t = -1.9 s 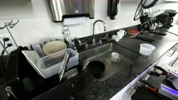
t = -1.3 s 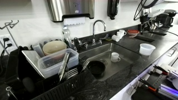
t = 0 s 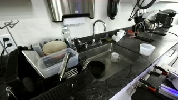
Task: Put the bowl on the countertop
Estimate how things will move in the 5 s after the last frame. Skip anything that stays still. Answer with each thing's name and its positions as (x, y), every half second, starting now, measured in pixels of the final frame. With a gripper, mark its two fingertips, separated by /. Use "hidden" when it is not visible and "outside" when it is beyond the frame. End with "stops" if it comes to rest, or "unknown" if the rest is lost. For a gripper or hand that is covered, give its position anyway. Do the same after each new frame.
gripper: (143, 31)/(137, 35) (137, 32)/(131, 36) (136, 33)/(131, 37) (131, 35)/(129, 39) (131, 35)/(129, 39) (125, 39)/(123, 43) (119, 44)/(117, 49) (118, 44)/(116, 49) (115, 51)/(111, 57) (114, 55)/(109, 61) (113, 55)/(109, 61)

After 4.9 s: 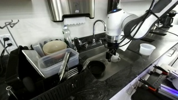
black bowl: (96, 69) (96, 69) (96, 69) (96, 69) (96, 69) (96, 69) (91, 68) (88, 64) (88, 62) (87, 61) (93, 61)
gripper: (114, 55)/(109, 61) (111, 57)/(106, 62) (105, 60)/(99, 65) (108, 62)/(100, 66) (108, 67)/(100, 70) (106, 70)/(98, 72) (101, 70)/(97, 71) (96, 64)/(95, 64) (94, 59)/(93, 59) (95, 58)/(94, 58) (101, 58)/(100, 58)

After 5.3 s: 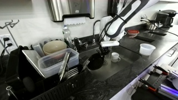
black bowl: (95, 62) (94, 58) (96, 59) (102, 62) (108, 65) (112, 68) (109, 74) (104, 78) (103, 80) (105, 81) (105, 81)
gripper: (103, 58)/(103, 59) (102, 55)/(102, 55) (104, 55)/(103, 55) (113, 57)/(113, 57) (115, 58)/(115, 59) (114, 60)/(114, 61) (112, 64)/(112, 64) (104, 69)/(104, 69) (106, 70)/(106, 70) (107, 69)/(107, 70) (106, 69)/(107, 70)

